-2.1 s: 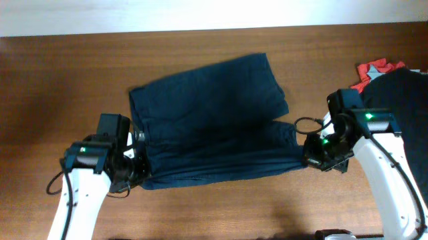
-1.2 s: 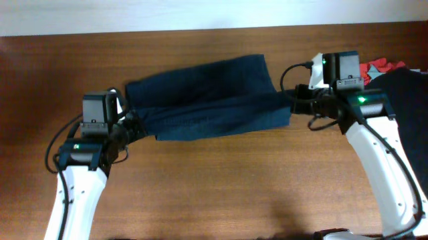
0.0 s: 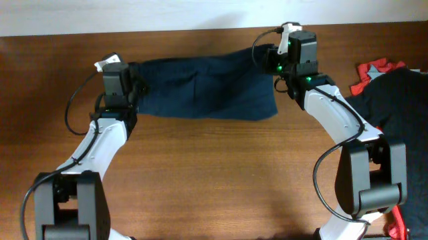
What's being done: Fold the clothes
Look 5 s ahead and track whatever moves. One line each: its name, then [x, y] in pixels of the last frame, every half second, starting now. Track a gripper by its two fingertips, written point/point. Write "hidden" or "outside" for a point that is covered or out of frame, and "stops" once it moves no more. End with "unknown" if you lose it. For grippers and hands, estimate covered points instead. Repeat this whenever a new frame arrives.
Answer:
navy blue shorts: [209, 85] [209, 79] [204, 79] [202, 79] [202, 79] [203, 83] [211, 110] [213, 120] [213, 121] [211, 121] [209, 120]
robot's left gripper: [129, 76]/[130, 75] [133, 69]/[134, 69] [119, 71]/[145, 60] [124, 71]/[154, 64] [153, 95]/[169, 94] [153, 96]/[174, 95] [156, 127]/[175, 126] [161, 125]/[184, 124] [164, 99]/[179, 98] [168, 102]/[174, 102] [146, 95]/[151, 94]
robot's right gripper: [269, 49]/[270, 49] [268, 41]/[268, 41] [252, 53]/[279, 53] [252, 57]/[273, 53] [254, 82]/[254, 82] [256, 102]/[257, 101] [266, 127]/[266, 127] [264, 135]/[272, 133] [263, 134]/[272, 133] [263, 134]/[272, 132] [262, 130]/[271, 128]

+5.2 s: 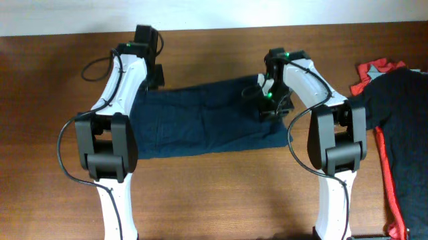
robot's left gripper: [145, 84]/[150, 83] [157, 94]/[162, 93] [160, 106]/[165, 105] [158, 105]/[163, 104] [153, 98]/[166, 96] [105, 114]/[132, 104] [121, 124]/[146, 115] [123, 128]/[148, 121] [124, 130]/[149, 123] [134, 128]/[143, 125] [142, 125]/[143, 125]
robot's right gripper: [261, 119]/[269, 118] [238, 92]/[238, 92] [225, 96]/[225, 96] [226, 80]/[231, 78] [285, 72]/[293, 72] [289, 97]/[291, 97] [264, 102]/[266, 102] [227, 107]/[228, 107] [213, 125]/[213, 125] stops

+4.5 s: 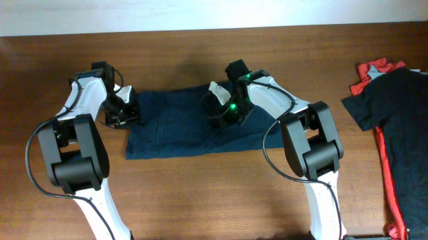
navy blue shorts: [207, 119] [204, 115] [200, 111] [197, 108] [194, 106] stops
robot's left gripper: [134, 128]/[143, 125] [142, 125]/[143, 125] [137, 99]/[138, 98] [143, 94]/[144, 94] [138, 84]/[139, 84] [138, 84]/[139, 84] [138, 83]/[139, 83] [148, 87]/[149, 87] stops
robot's right gripper: [213, 126]/[213, 126] [215, 127]/[215, 126] [206, 114]/[206, 114] [190, 148]/[190, 148] [191, 121]/[191, 121] [190, 138]/[190, 138] [202, 91]/[202, 91] [187, 105]/[187, 105] [201, 87]/[202, 87] [195, 88]/[195, 88] [193, 79]/[193, 79]

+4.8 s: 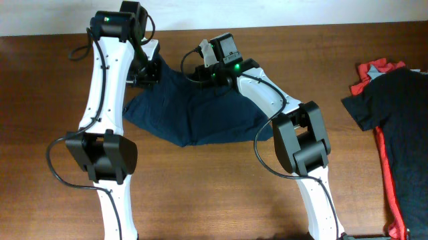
navy blue shorts: [195, 105] [195, 105] [194, 105] [193, 105] [192, 105] [193, 106] [201, 107] [209, 108] [217, 108] [221, 110] [224, 110]
robot's left gripper: [149, 87]/[151, 87] [151, 87]/[152, 87] [151, 87]/[152, 87] [151, 87]/[152, 87] [151, 87]/[153, 87] [138, 85]/[139, 86] [158, 83]/[159, 84] [178, 84]/[179, 85] [199, 82]/[201, 82] [223, 91]/[225, 91] [234, 94]/[235, 94]
robot's right gripper: [193, 78]/[193, 78] [197, 86]/[197, 86] [191, 91]/[191, 91] [190, 83]/[190, 83] [184, 88]/[187, 87] [250, 77]/[252, 77] [254, 92]/[256, 92] [256, 105]/[257, 105] stops

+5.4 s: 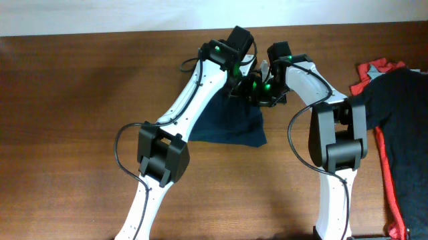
robot's left gripper: [241, 94]/[254, 96] [242, 66]/[260, 69] [198, 71]/[208, 73] [201, 88]/[210, 90] [201, 89]/[214, 92] [211, 66]/[214, 67] [212, 79]/[216, 80] [207, 72]/[215, 74] [211, 106]/[214, 106] [207, 108]/[209, 108] [220, 136]/[220, 136]
robot's right gripper: [256, 105]/[256, 105] [278, 88]/[281, 88] [242, 110]/[243, 110] [250, 141]/[252, 141] [260, 140]/[260, 140] [245, 113]/[245, 113] [240, 130]/[241, 130] [240, 104]/[240, 104] [247, 90]/[247, 90] [244, 92]/[247, 91] [243, 92]/[247, 91]

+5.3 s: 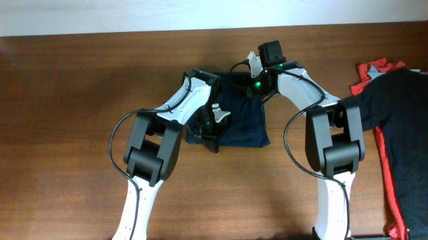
navy blue shorts: [226, 109] [226, 109] [227, 107] [227, 107] [227, 107] [227, 107] [227, 107] [228, 108] [229, 109] [167, 92] [106, 75]
robot's left gripper: [217, 151]/[217, 151] [229, 123]/[229, 123] [235, 133]/[235, 133] [230, 128]/[230, 128] [219, 120]/[219, 120] [218, 131]/[218, 131] [178, 98]/[207, 98] [189, 110]/[211, 112] [203, 111]/[204, 111] [173, 65]/[174, 65] [93, 68]/[93, 68]
robot's right gripper: [243, 92]/[247, 91] [243, 92]/[247, 91] [243, 91]/[247, 91] [243, 91]/[247, 91] [243, 91]/[248, 91] [243, 91]/[248, 90] [244, 91]/[248, 90] [244, 91]/[248, 90] [247, 87]/[255, 86] [294, 48]/[327, 52] [291, 52]/[324, 56]

